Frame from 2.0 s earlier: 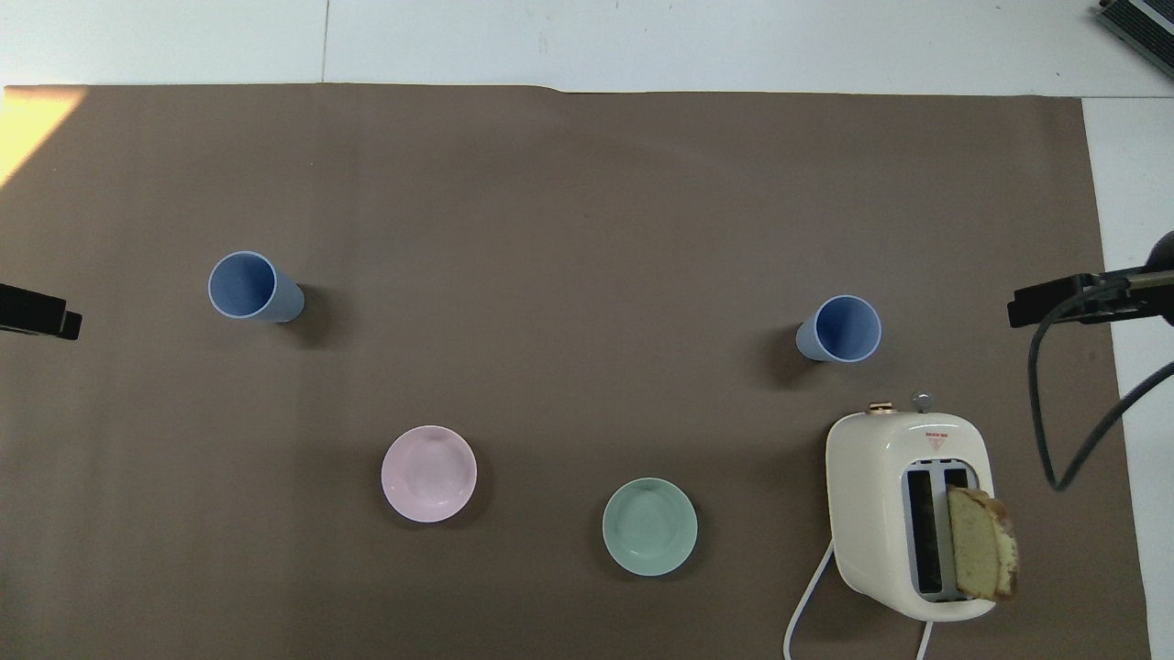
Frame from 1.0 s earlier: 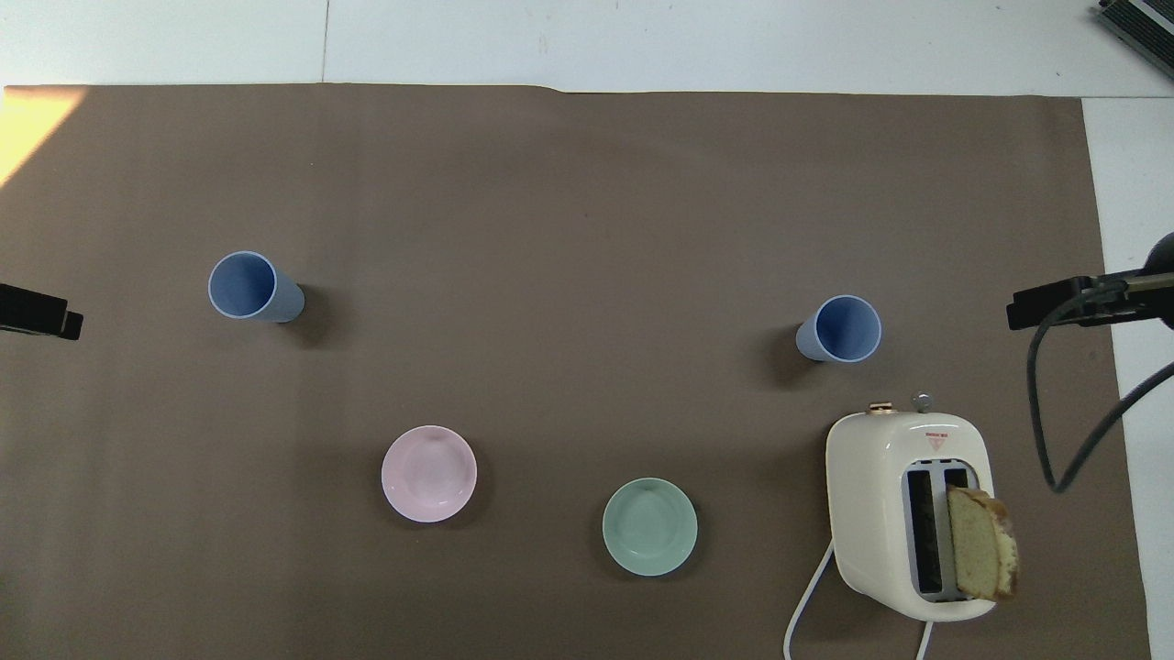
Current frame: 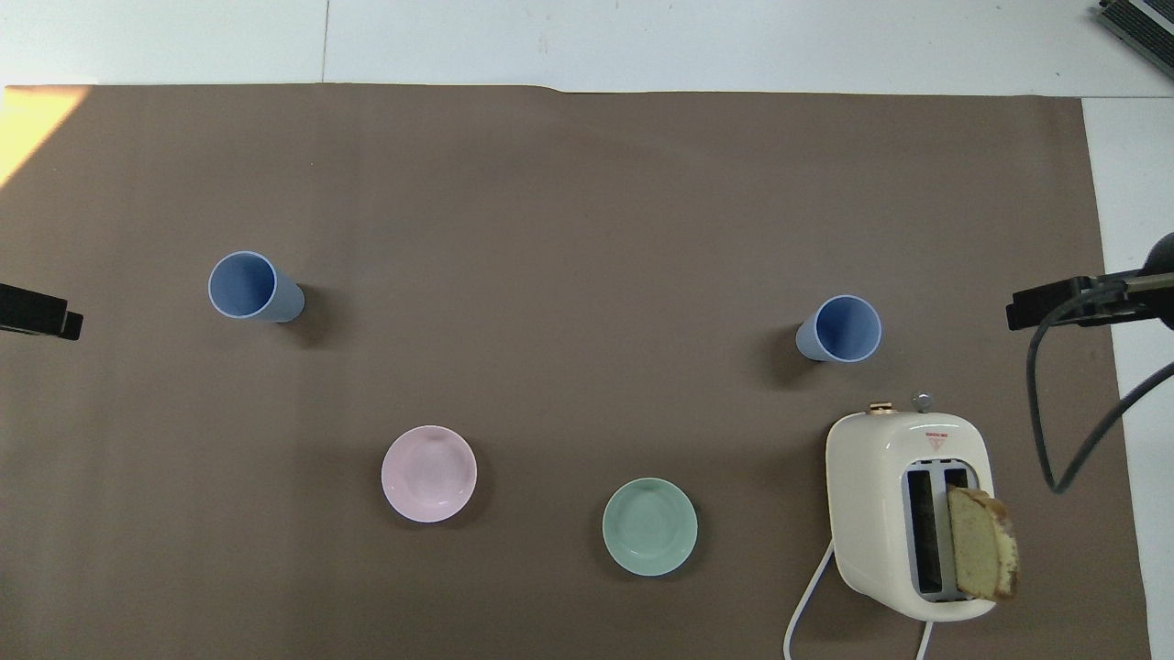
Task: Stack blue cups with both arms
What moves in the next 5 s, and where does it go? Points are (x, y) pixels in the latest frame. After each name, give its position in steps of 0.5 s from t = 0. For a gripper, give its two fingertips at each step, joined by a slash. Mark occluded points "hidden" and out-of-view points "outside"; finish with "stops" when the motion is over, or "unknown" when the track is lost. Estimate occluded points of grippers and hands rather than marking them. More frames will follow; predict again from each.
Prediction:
robot's left gripper: (68, 326)/outside (68, 326)/outside (68, 326)/outside (67, 326)/outside (67, 327)/outside (69, 322)/outside (98, 315)/outside (148, 316)/(58, 306) (162, 301)/(74, 291) (217, 283)/(142, 276) (242, 270)/(171, 265)

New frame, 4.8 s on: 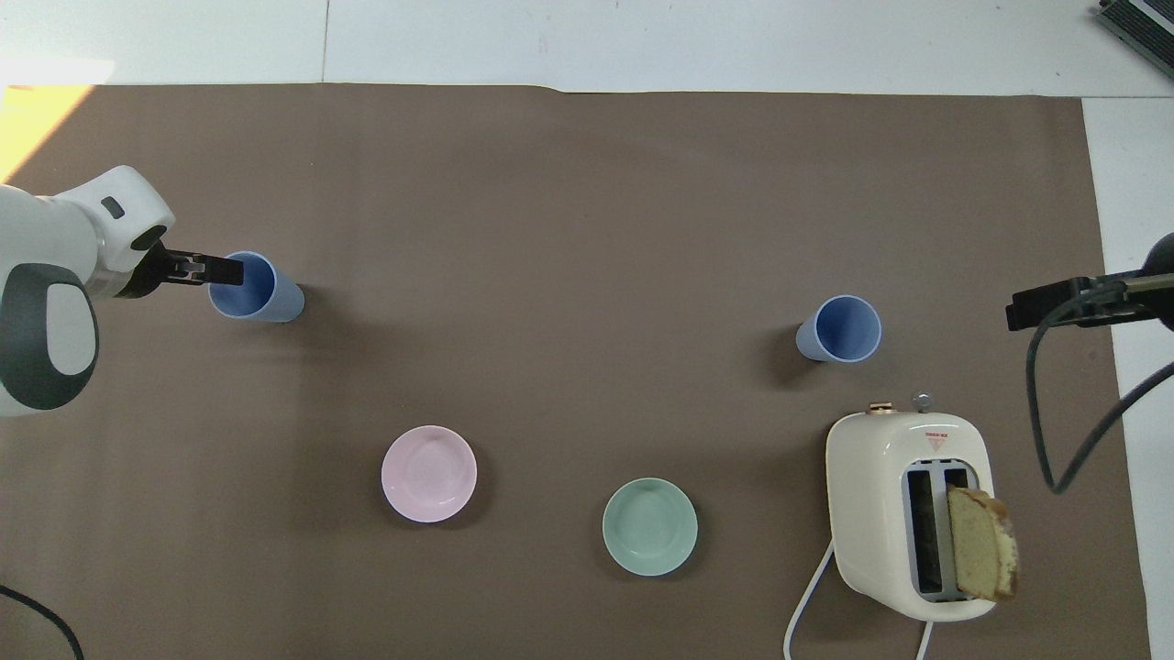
blue cup: (255, 288) (255, 288) (255, 288) (265, 277) (315, 275) (415, 296) (519, 324) stops
robot's left gripper: (237, 271)/(166, 266) (243, 273)/(175, 269) (236, 286)/(214, 285) (224, 272)/(221, 272) (300, 274)/(297, 274) (425, 297)/(422, 297) (490, 323)/(487, 323) (505, 328)/(466, 328) (476, 312)/(406, 314) (296, 313)/(214, 307) (178, 309)/(86, 306)
robot's right gripper: (1114, 315)/(1013, 323) (1114, 315)/(1013, 323) (1114, 315)/(1013, 323) (1114, 316)/(1013, 323) (1114, 316)/(1013, 323) (1113, 316)/(1013, 323) (1113, 316)/(1012, 324) (1113, 316)/(1012, 324) (1090, 310)/(995, 316) (1011, 303)/(929, 309) (929, 300)/(860, 306)

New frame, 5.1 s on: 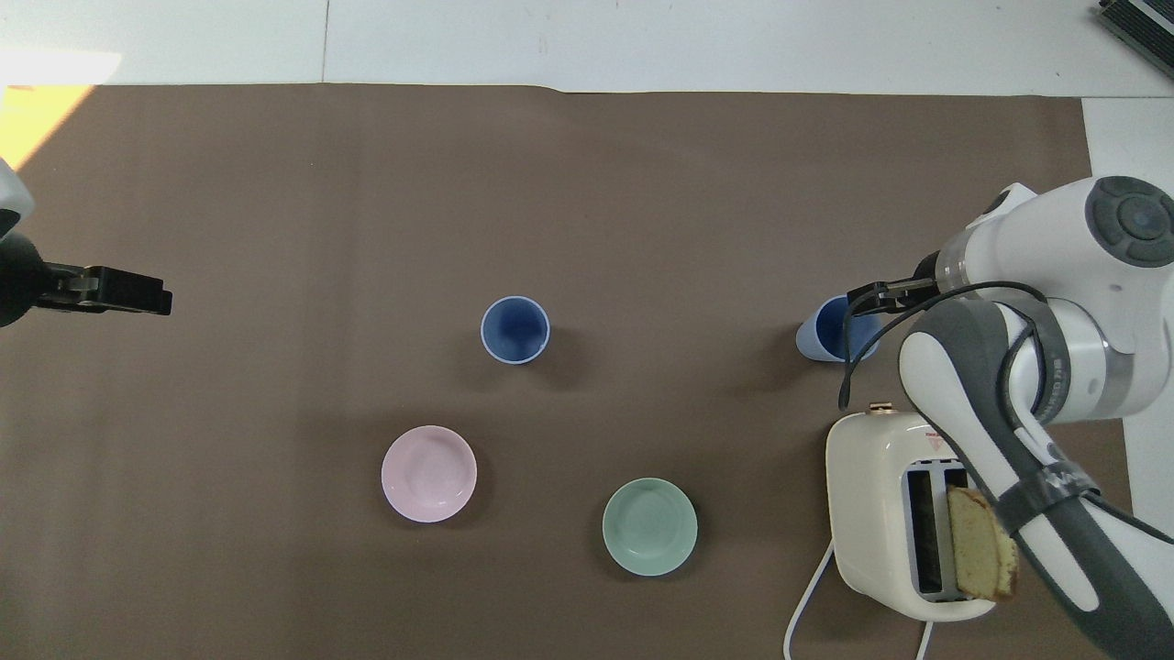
blue cup: (840, 330) (840, 330) (840, 330) (829, 326) (801, 323) (671, 307) (548, 306) (516, 309) (508, 319) (508, 328) hidden
robot's left gripper: (162, 303)/(68, 300) (112, 301)/(15, 295) (107, 315)/(11, 307) (108, 316)/(12, 307) (108, 316)/(12, 307) (113, 316)/(17, 307) (109, 325)/(13, 316) (100, 320)/(2, 310) stops
robot's right gripper: (924, 303)/(855, 310) (913, 319)/(847, 326) (875, 321)/(853, 325) (851, 318)/(848, 318) (822, 283)/(818, 284) (677, 308)/(673, 308) (579, 307)/(575, 307) (552, 308)/(548, 308) (542, 321)/(539, 321) (542, 324)/(539, 324) (561, 331)/(525, 331)

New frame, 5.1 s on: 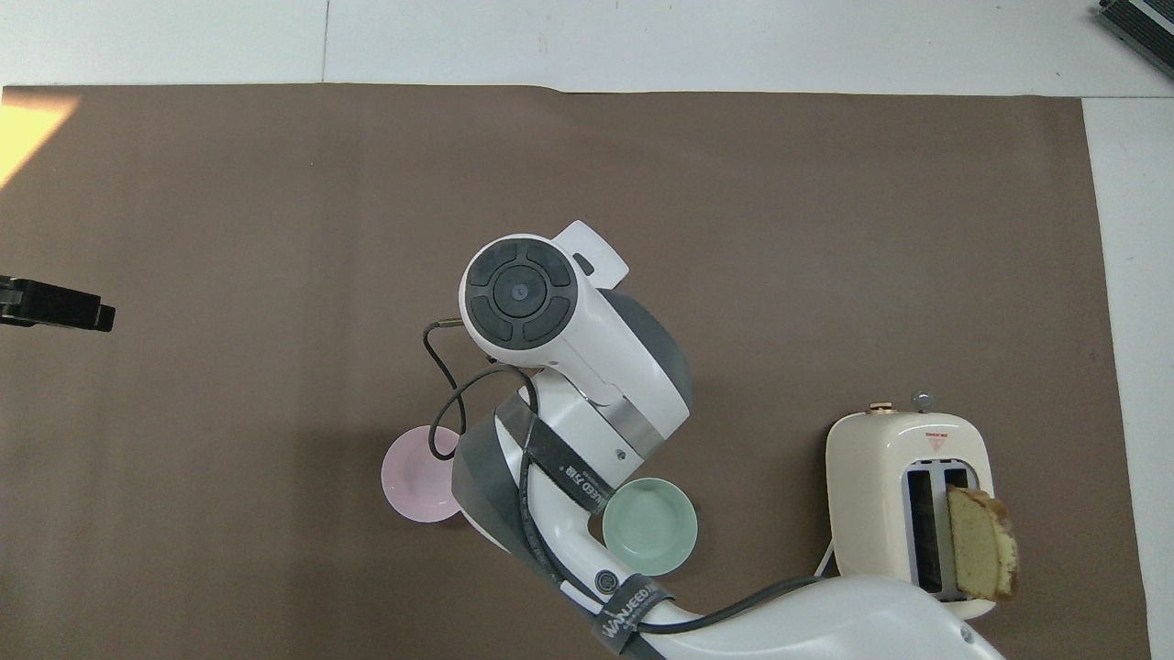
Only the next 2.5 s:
robot's right gripper: (568, 331)/(518, 331) (666, 305)/(584, 300) (874, 274)/(777, 270) (995, 294)/(888, 292) (1034, 302)/(935, 301) (1031, 309)/(935, 312)

